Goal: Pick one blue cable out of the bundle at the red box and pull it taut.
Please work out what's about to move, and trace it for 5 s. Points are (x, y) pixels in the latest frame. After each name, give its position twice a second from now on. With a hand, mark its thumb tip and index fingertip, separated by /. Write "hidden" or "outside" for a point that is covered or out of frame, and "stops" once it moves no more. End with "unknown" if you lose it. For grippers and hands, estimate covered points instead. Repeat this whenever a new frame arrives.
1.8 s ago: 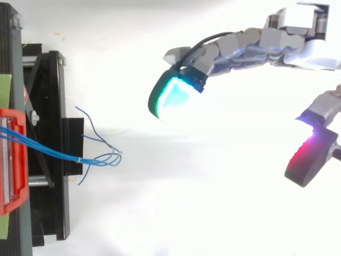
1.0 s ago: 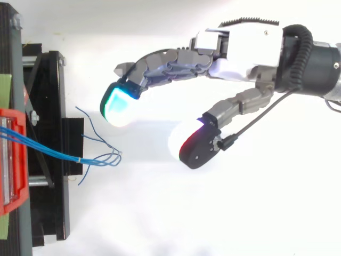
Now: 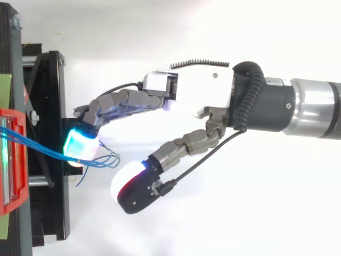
blue cable: (75, 159) (76, 161) (77, 169) (79, 172) (86, 171) (90, 170) (92, 163) (93, 157) (94, 133) (94, 137) (94, 132)
blue cable: (72, 161) (75, 162) (77, 170) (79, 173) (86, 173) (90, 172) (92, 166) (93, 159) (94, 135) (94, 139) (94, 134)
blue cable: (70, 159) (72, 161) (75, 169) (77, 172) (83, 172) (87, 171) (88, 165) (90, 158) (91, 135) (91, 138) (91, 134)
robot hand with glowing fingertips: (118, 201)/(76, 163) (102, 204)/(75, 176) (89, 198)/(71, 187) (90, 202)/(69, 190) (95, 211)/(79, 194) (90, 204)/(84, 195) (84, 188)/(84, 191) (86, 179)/(84, 182) (87, 155)/(84, 157) (92, 170)/(84, 159) (96, 171)/(81, 156)

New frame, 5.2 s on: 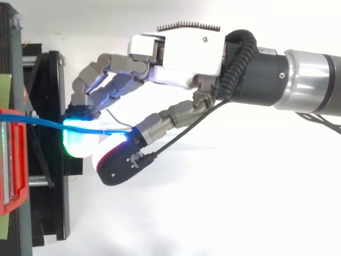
blue cable: (94, 131) (95, 127) (96, 125) (97, 122) (98, 122) (99, 119) (100, 116) (100, 113) stops
blue cable: (94, 132) (95, 129) (95, 127) (96, 126) (96, 125) (97, 123) (97, 119) stops
blue cable: (91, 132) (92, 130) (93, 128) (94, 127) (94, 126) (95, 125) (95, 122) (95, 118) (93, 131) (63, 165) (74, 159)
robot hand with glowing fingertips: (97, 171)/(79, 155) (85, 145)/(80, 153) (94, 157)/(77, 149) (104, 163)/(83, 148) (95, 151)/(86, 148) (107, 162)/(89, 146) (102, 150)/(90, 143) (91, 131)/(90, 141) (102, 151)/(91, 142) (115, 166)/(92, 142) (92, 130)/(91, 142)

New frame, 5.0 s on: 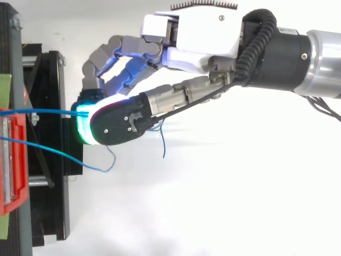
blue cable: (101, 113) (101, 113) (101, 113) (101, 112) (101, 112) (101, 111) (101, 112) (101, 112) (101, 112) (101, 109) (102, 105)
blue cable: (98, 117) (97, 121) (96, 133) (95, 135) (95, 134) (92, 147) (88, 166) stops
robot hand with glowing fingertips: (92, 130)/(91, 142) (96, 138)/(91, 141) (105, 155)/(91, 142) (113, 164)/(90, 141) (101, 146)/(91, 141) (112, 156)/(90, 141) (96, 127)/(90, 140) (95, 133)/(90, 140) (93, 130)/(90, 140) (93, 124)/(91, 137) (94, 121)/(94, 132)

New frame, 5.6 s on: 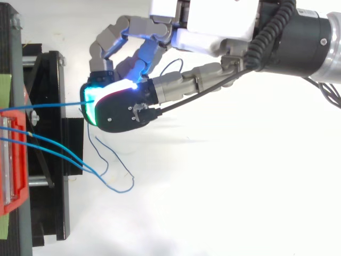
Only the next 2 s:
robot hand with glowing fingertips: (96, 117)/(96, 125) (103, 111)/(104, 119) (112, 114)/(112, 121) (113, 116)/(110, 122) (114, 117)/(112, 123)

